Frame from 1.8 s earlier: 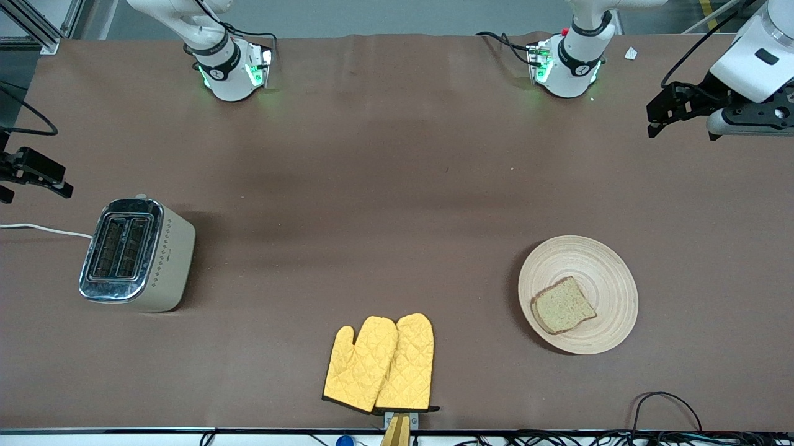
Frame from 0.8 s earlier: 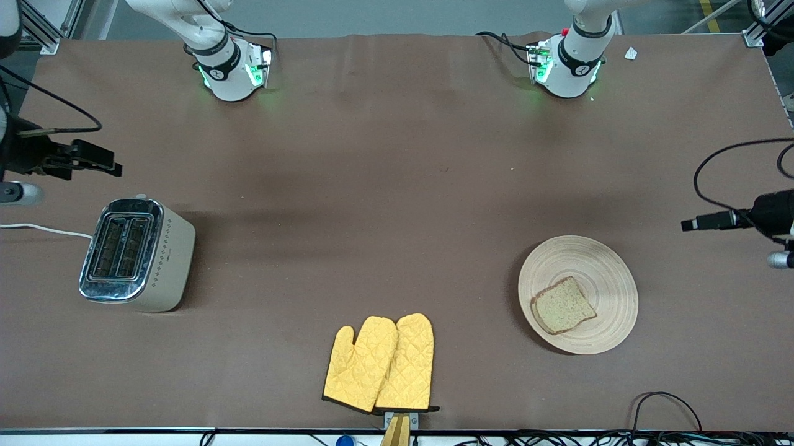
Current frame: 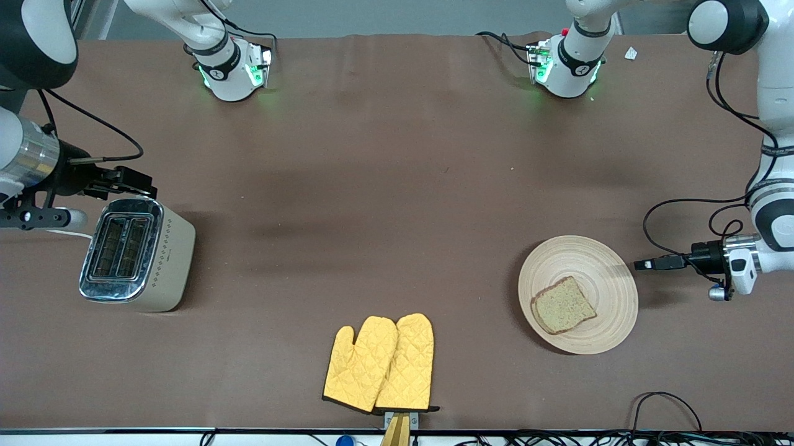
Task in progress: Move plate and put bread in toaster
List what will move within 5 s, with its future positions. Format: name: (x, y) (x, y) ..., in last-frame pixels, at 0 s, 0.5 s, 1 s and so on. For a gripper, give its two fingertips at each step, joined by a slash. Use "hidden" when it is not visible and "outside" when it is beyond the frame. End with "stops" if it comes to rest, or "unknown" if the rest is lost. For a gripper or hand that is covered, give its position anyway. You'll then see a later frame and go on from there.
round wooden plate: (578, 295) (578, 295) (578, 296) (556, 293) (464, 264) (382, 229) (360, 231) stops
slice of bread: (563, 306) (563, 306) (562, 307) (539, 303) (443, 269) (361, 234) (340, 236) stops
robot's left gripper: (636, 266)/(643, 264) (622, 279)/(625, 278) (618, 285)/(619, 284) (612, 291)/(612, 291) (512, 270)/(512, 271) (422, 241)/(423, 242) (399, 238)/(400, 239) (408, 257)/(417, 262) (499, 303)/(519, 303) (566, 276)/(603, 275) (617, 198)/(665, 197)
robot's right gripper: (109, 195)/(154, 194) (117, 195)/(161, 194) (149, 214)/(189, 212) (185, 241)/(220, 242) (189, 239)/(223, 240) (172, 246)/(205, 248) (173, 252)/(204, 253) (224, 255)/(256, 256) (291, 242)/(321, 240) (304, 238)/(329, 238) (307, 237)/(327, 237)

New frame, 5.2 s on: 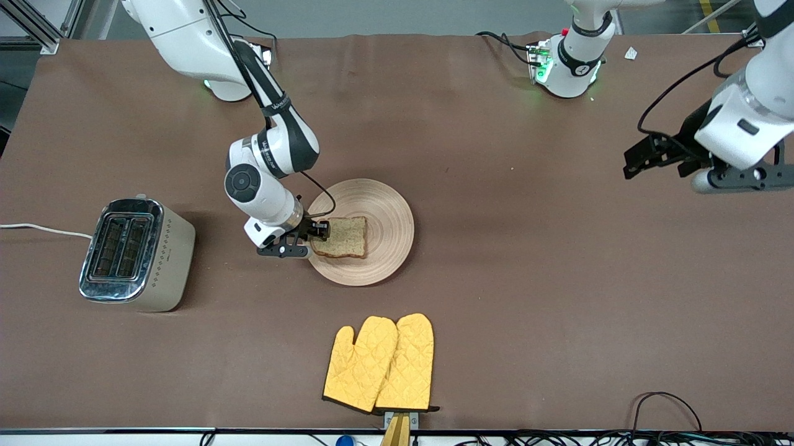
slice of bread: (339, 237) (340, 237) (322, 238) (267, 240) (205, 245) (147, 245) (123, 245) (117, 246) (120, 249) stops
robot's left gripper: (628, 174)/(677, 172) (649, 159)/(700, 156) (659, 160)/(710, 157) (665, 161)/(716, 156) (667, 160)/(718, 155) (668, 160)/(720, 156) (673, 160)/(725, 156) (672, 163)/(724, 159) stops
robot's right gripper: (307, 237)/(325, 238) (313, 238)/(319, 238) (313, 233)/(315, 234) (251, 228)/(253, 229) (172, 230)/(174, 231) (115, 227)/(117, 227) (79, 228)/(82, 228) (75, 229)/(77, 229) (75, 235)/(78, 235) (84, 238)/(87, 239) (80, 240)/(110, 244)

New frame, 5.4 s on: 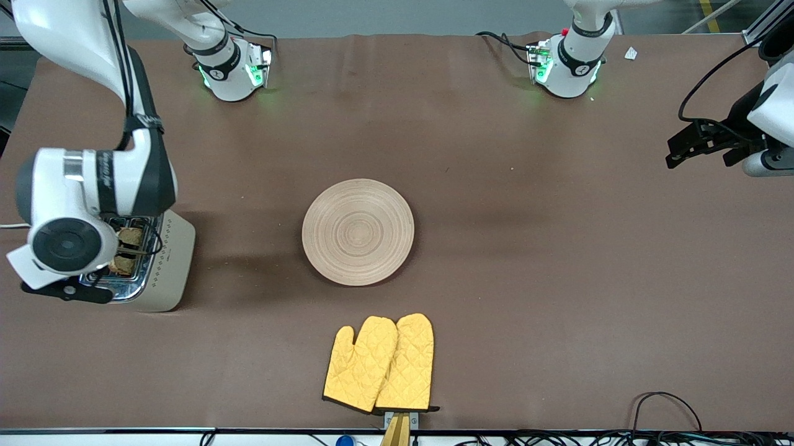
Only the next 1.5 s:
robot's right gripper: (71, 238)/(122, 249) (58, 216)/(107, 232) (13, 177)/(65, 184) (7, 166)/(61, 170)

